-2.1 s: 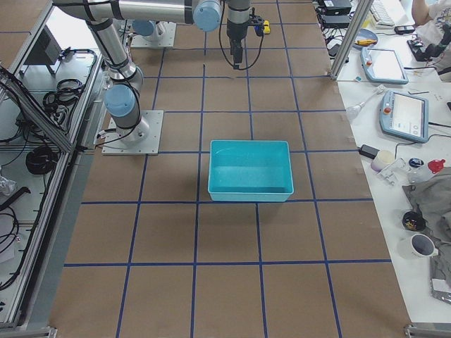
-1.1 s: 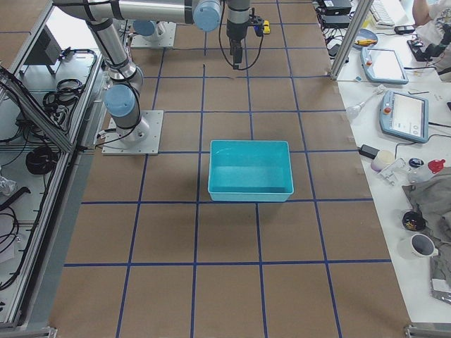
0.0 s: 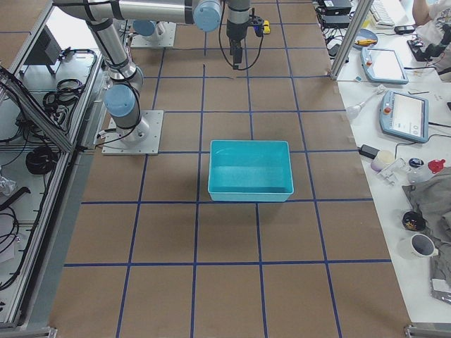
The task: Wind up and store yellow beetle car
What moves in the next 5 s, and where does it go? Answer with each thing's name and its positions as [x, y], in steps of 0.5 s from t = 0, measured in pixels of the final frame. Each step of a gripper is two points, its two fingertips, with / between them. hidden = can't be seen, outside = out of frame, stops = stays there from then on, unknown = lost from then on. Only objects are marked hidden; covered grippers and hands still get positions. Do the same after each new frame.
robot's left gripper: outside outside outside outside outside outside/[235, 0] [247, 2]/[235, 6] [256, 11]/[242, 12] [268, 18]/[254, 19] [273, 23]/[259, 23] [272, 26]/[258, 25]

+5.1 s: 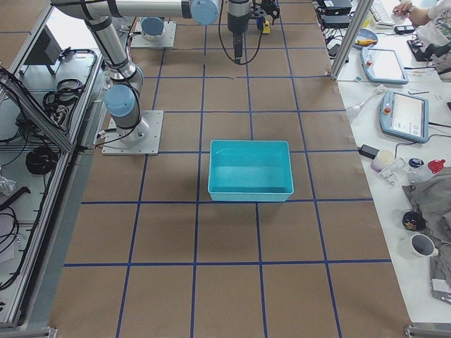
robot's left gripper: [272, 26]/[258, 26] [271, 27]/[259, 26] [269, 27]/[259, 26] [267, 27]/[261, 27] [268, 27]/[261, 27] [267, 26]/[261, 26] [267, 26]/[261, 26] [266, 24]/[260, 23] [265, 22]/[259, 21] stops

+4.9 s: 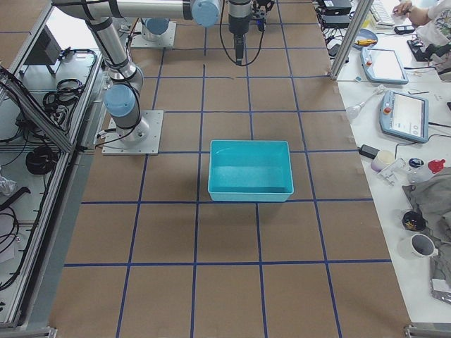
yellow beetle toy car: hidden hidden hidden hidden hidden [257, 81] [257, 90] stops
robot's left gripper: [264, 19]/[258, 19] [264, 19]/[258, 19] [267, 17]/[256, 17] [268, 17]/[255, 16] [268, 16]/[255, 16] [268, 15]/[255, 15] [265, 6]/[252, 8] outside/[247, 1] outside outside outside
robot's right gripper: [237, 51]/[238, 65] [237, 51]/[238, 65] [238, 51]/[239, 65] [238, 51]/[239, 65] [238, 51]/[239, 65] [238, 51]/[239, 65] [237, 51]/[238, 65] [239, 57]/[242, 69] [250, 64]/[259, 75] [253, 66]/[265, 75] [247, 76]/[262, 81]

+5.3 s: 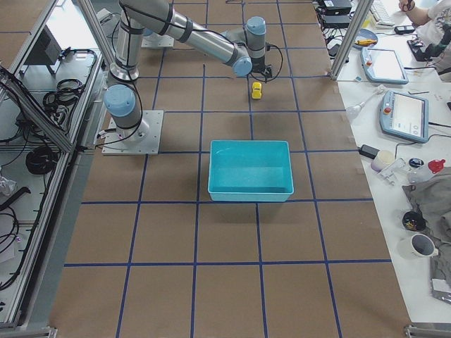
yellow beetle toy car: [256, 90] [256, 90] [256, 90] [258, 89] [261, 91] [268, 101] [271, 113] [263, 135] [256, 156] [253, 168] [254, 171]
robot's right gripper: [249, 81]/[265, 83] [248, 84]/[265, 86] [248, 86]/[264, 88] [252, 89]/[260, 90] [258, 82]/[266, 83] [263, 89]/[273, 90] [268, 116]/[278, 116] [259, 149]/[270, 149] [248, 162]/[259, 162] [246, 164]/[257, 165] [244, 161]/[263, 164]

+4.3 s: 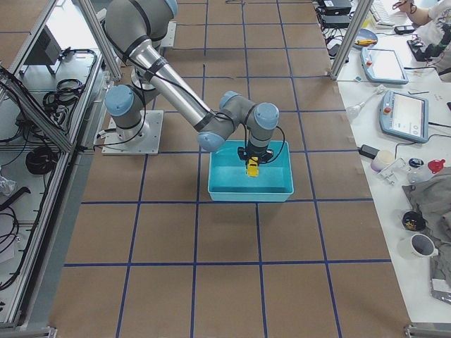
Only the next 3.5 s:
robot's right gripper: [247, 164]/[257, 165] [245, 163]/[259, 165] [244, 158]/[265, 160] [243, 144]/[264, 152] [241, 113]/[252, 128] [246, 79]/[251, 94] [246, 54]/[249, 68] [245, 49]/[248, 63]

